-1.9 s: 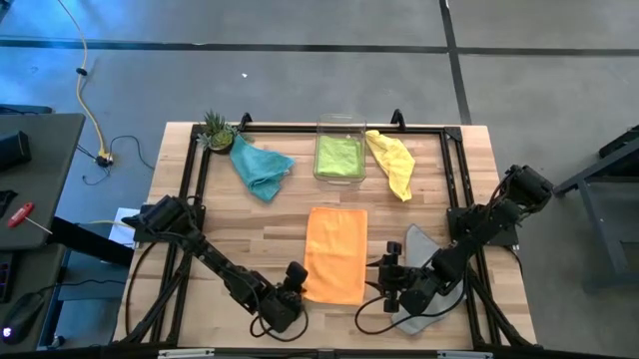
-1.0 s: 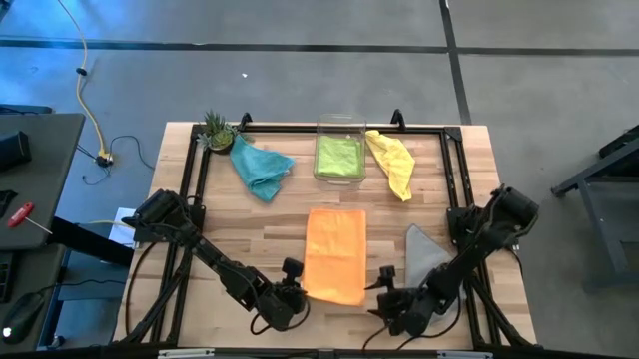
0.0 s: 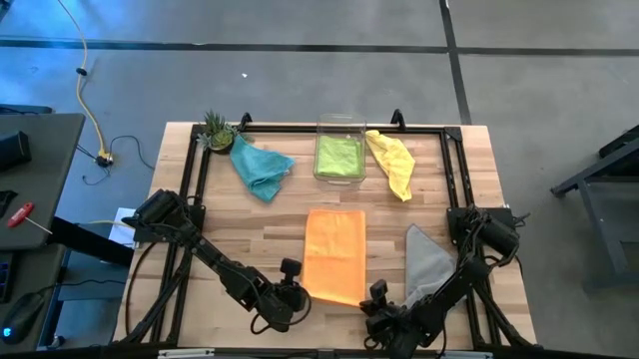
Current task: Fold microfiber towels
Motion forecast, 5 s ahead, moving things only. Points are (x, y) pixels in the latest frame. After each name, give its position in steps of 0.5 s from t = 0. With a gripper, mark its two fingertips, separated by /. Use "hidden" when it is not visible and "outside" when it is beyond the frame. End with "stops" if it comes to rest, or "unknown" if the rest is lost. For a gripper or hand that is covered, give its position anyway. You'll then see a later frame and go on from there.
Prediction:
orange microfiber towel: (334, 256) (334, 258) (334, 259) (334, 259) (334, 259) (334, 258) (334, 257) (333, 258) (329, 263) (323, 267) (321, 264)
robot's left gripper: (306, 294)/(306, 294) (305, 294)/(305, 294) (307, 295)/(307, 295) (314, 286)/(314, 286) (317, 277)/(317, 277) (316, 271)/(316, 271) (315, 271)/(315, 271) (309, 285)/(309, 285) (299, 298)/(299, 298) (293, 307)/(293, 307) (294, 279)/(294, 279)
robot's right gripper: (361, 305)/(360, 302) (360, 310)/(360, 304) (354, 318)/(355, 302) (353, 313)/(354, 296) (356, 309)/(357, 297) (360, 306)/(360, 295) (359, 301)/(359, 297) (358, 298)/(359, 298) (355, 306)/(355, 305) (352, 314)/(352, 313) (344, 293)/(344, 292)

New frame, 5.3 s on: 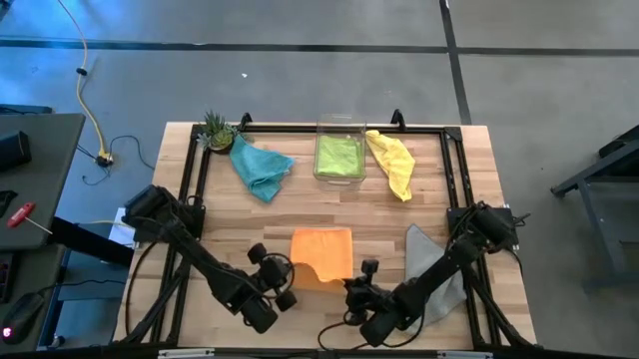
orange microfiber towel: (321, 259) (319, 256) (320, 252) (321, 248) (321, 245) (320, 244) (320, 244) (322, 242) (323, 239) stops
robot's left gripper: (293, 264)/(293, 264) (289, 252)/(289, 252) (289, 239)/(289, 239) (292, 227)/(292, 227) (291, 222)/(294, 226) (279, 228)/(283, 234) (295, 253)/(295, 253) (297, 254)/(297, 254) (293, 235)/(293, 235) (307, 225)/(307, 225) (301, 216)/(301, 216)
robot's right gripper: (342, 280)/(342, 280) (342, 265)/(342, 265) (340, 251)/(340, 250) (346, 241)/(347, 241) (346, 238)/(347, 237) (355, 234)/(360, 227) (349, 250)/(349, 249) (346, 231)/(346, 231) (351, 226)/(351, 226) stops

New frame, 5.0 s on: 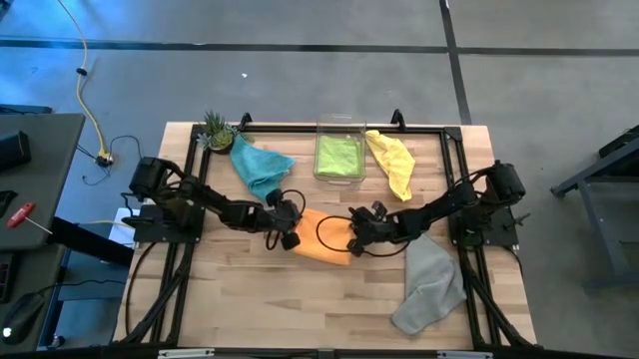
robot's left gripper: (301, 216)/(301, 216) (304, 212)/(304, 212) (299, 253)/(299, 253) (298, 237)/(298, 237) (286, 237)/(286, 237) (288, 265)/(288, 265) (296, 246)/(296, 246) (292, 251)/(292, 251) (298, 244)/(298, 244) stops
robot's right gripper: (350, 227)/(350, 226) (349, 226)/(349, 226) (354, 217)/(354, 217) (355, 234)/(355, 233) (359, 236)/(359, 236) (335, 239)/(335, 239) (337, 241)/(337, 241) (337, 241)/(337, 240) (337, 241)/(337, 240) (335, 238)/(335, 238) (328, 251)/(328, 251)

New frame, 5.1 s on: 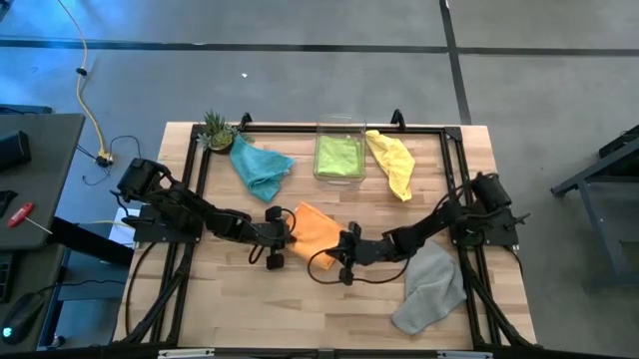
robot's left gripper: (296, 240)/(296, 240) (295, 238)/(295, 238) (302, 237)/(302, 237) (301, 220)/(301, 220) (299, 225)/(299, 225) (297, 233)/(297, 233) (300, 230)/(300, 230) (296, 240)/(296, 240) (298, 255)/(298, 255) (304, 227)/(304, 227) (295, 221)/(295, 221)
robot's right gripper: (325, 253)/(325, 253) (322, 266)/(322, 266) (324, 270)/(325, 270) (326, 274)/(326, 274) (331, 274)/(331, 274) (340, 269)/(341, 264) (346, 243)/(348, 239) (347, 229)/(348, 228) (346, 224)/(346, 222) (348, 269)/(348, 267) (344, 262)/(345, 261)

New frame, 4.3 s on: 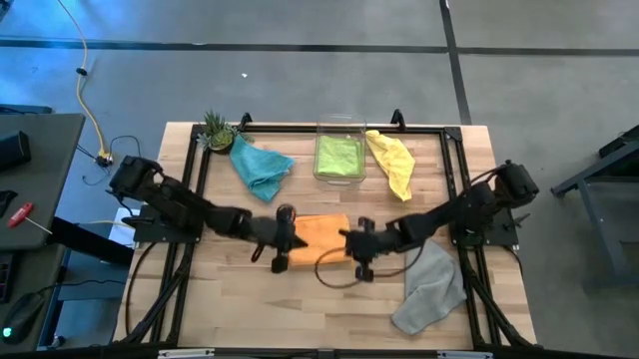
orange microfiber towel: (321, 239) (321, 242) (321, 245) (325, 247) (329, 249) stops
robot's left gripper: (307, 245)/(307, 245) (297, 216)/(297, 216) (294, 235)/(294, 235) (297, 254)/(297, 254) (307, 264)/(307, 264) (300, 271)/(300, 271) (302, 273)/(300, 279) (311, 268)/(307, 282) (309, 263)/(308, 269) (309, 265)/(309, 266) (314, 267)/(314, 267)
robot's right gripper: (345, 256)/(345, 254) (344, 272)/(344, 270) (349, 253)/(349, 252) (363, 237)/(363, 236) (362, 246)/(362, 245) (355, 233)/(355, 231) (360, 236)/(360, 234) (361, 241)/(361, 240) (361, 246)/(362, 244) (351, 282)/(350, 272) (349, 283)/(349, 265)

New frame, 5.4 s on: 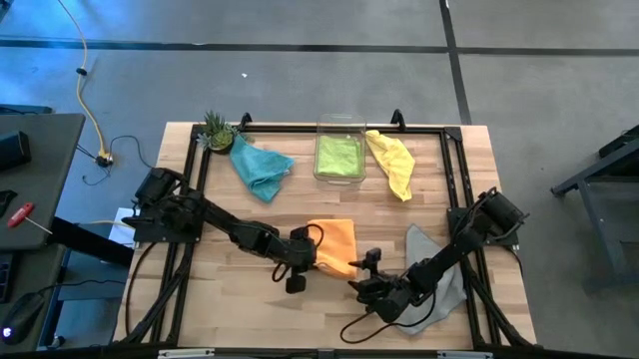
robot's left gripper: (317, 267)/(317, 267) (320, 267)/(320, 267) (323, 266)/(323, 266) (323, 267)/(323, 267) (322, 270)/(322, 272) (311, 260)/(309, 272) (306, 250)/(305, 256) (307, 251)/(307, 251) (307, 251)/(307, 251) (298, 242)/(298, 242) (297, 248)/(297, 248)
robot's right gripper: (348, 281)/(348, 264) (346, 275)/(349, 258) (347, 280)/(348, 262) (349, 275)/(349, 261) (349, 268)/(349, 267) (348, 270)/(348, 270) (340, 275)/(340, 275) (333, 260)/(333, 260) (338, 246)/(338, 246) (340, 241)/(340, 241) (340, 234)/(340, 234)

